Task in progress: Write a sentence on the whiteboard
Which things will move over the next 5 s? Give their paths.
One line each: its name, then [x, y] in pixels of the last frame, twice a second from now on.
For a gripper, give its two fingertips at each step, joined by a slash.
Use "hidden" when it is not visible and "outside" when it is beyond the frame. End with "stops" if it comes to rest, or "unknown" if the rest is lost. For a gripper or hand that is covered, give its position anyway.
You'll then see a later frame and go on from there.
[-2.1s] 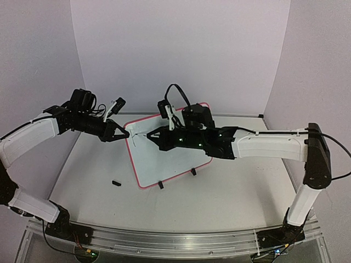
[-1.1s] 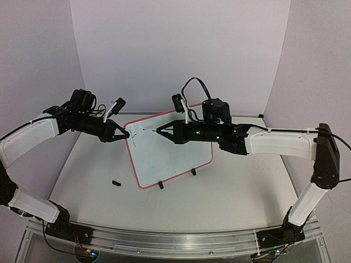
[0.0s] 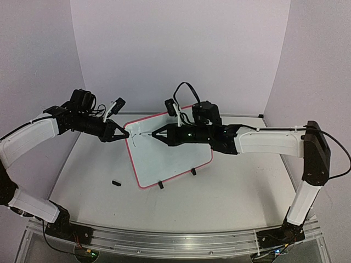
white marker pen: [153, 134] [154, 140] [154, 140] [155, 136] [156, 139] [157, 141] [157, 141] [156, 138] [156, 139] [157, 141] [159, 138]
right gripper: [152, 133]/[152, 136] [152, 139]/[152, 142] [153, 139]/[153, 142] [154, 135]/[154, 137] [155, 137]/[155, 140] [156, 140]/[156, 143] [156, 139]/[156, 142] [155, 136]/[155, 139] [155, 138]/[155, 140] [156, 140]/[156, 142] [158, 137]/[158, 140]

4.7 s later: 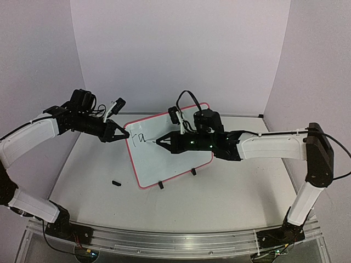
white marker pen: [157, 141] [160, 135] [162, 134] [161, 138] [160, 137] [160, 138] [161, 142] [161, 132] [158, 131] [157, 131] [161, 132]
right gripper: [156, 140]/[156, 143] [159, 134]/[159, 137] [161, 132]/[161, 135] [160, 137]/[160, 140] [159, 136]/[159, 138] [159, 137]/[159, 139] [160, 140]/[160, 143] [159, 130]/[159, 133] [157, 130]/[157, 133] [156, 130]/[156, 133] [160, 131]/[160, 134]

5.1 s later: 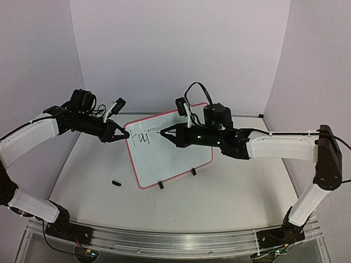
white marker pen: [162, 133] [161, 136] [163, 135] [164, 131] [162, 129] [162, 131] [163, 139] [166, 142] [167, 131] [166, 129] [166, 135]
right gripper: [161, 131]/[161, 134] [160, 135]/[160, 137] [162, 133]/[162, 136] [163, 130]/[163, 132] [160, 127]/[160, 130] [161, 129]/[161, 132] [162, 138]/[162, 141] [165, 141]/[165, 144] [166, 130]/[166, 133] [165, 127]/[165, 130] [165, 133]/[165, 137]

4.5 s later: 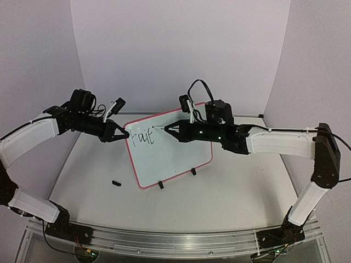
white marker pen: [166, 129] [166, 135] [167, 137] [167, 135] [169, 136] [171, 138] [176, 136] [184, 130] [183, 130] [182, 127] [183, 125]
right gripper: [165, 127]/[165, 130] [165, 133]/[165, 137] [166, 136]/[166, 138] [166, 133]/[166, 136] [168, 134]/[168, 137] [170, 137]/[170, 140] [175, 135]/[175, 138] [183, 128]/[182, 131] [182, 128]/[182, 131] [181, 125]/[181, 128] [182, 124]/[181, 126]

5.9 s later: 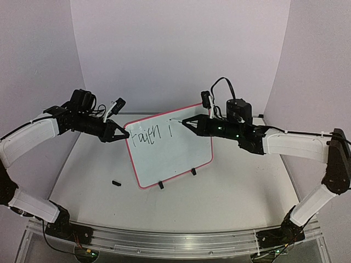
white marker pen: [183, 122] [181, 123] [184, 125] [185, 126] [185, 130] [185, 130] [185, 126] [187, 125] [188, 129] [191, 132] [196, 125]
right gripper: [183, 121]/[182, 123] [180, 122]/[180, 125] [183, 123]/[183, 126] [184, 125]/[184, 128] [184, 129]/[184, 131] [184, 128]/[184, 131] [184, 124]/[184, 127] [186, 124]/[185, 126] [187, 128]/[187, 131] [190, 131]/[189, 134] [195, 124]/[195, 127]

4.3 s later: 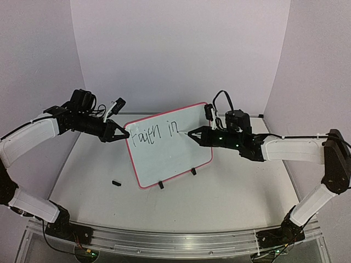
white marker pen: [189, 134] [193, 129] [198, 122] [198, 120] [197, 123] [199, 131] [202, 123] [201, 121] [201, 125] [202, 125] [201, 118]
right gripper: [188, 133]/[188, 135] [192, 128]/[192, 130] [198, 121]/[197, 124] [198, 118]/[197, 121] [196, 121]/[196, 124] [199, 129]/[198, 132] [201, 121]/[201, 124] [200, 120]/[199, 123] [201, 123]/[200, 126] [201, 124]/[201, 126] [200, 117]/[200, 119]

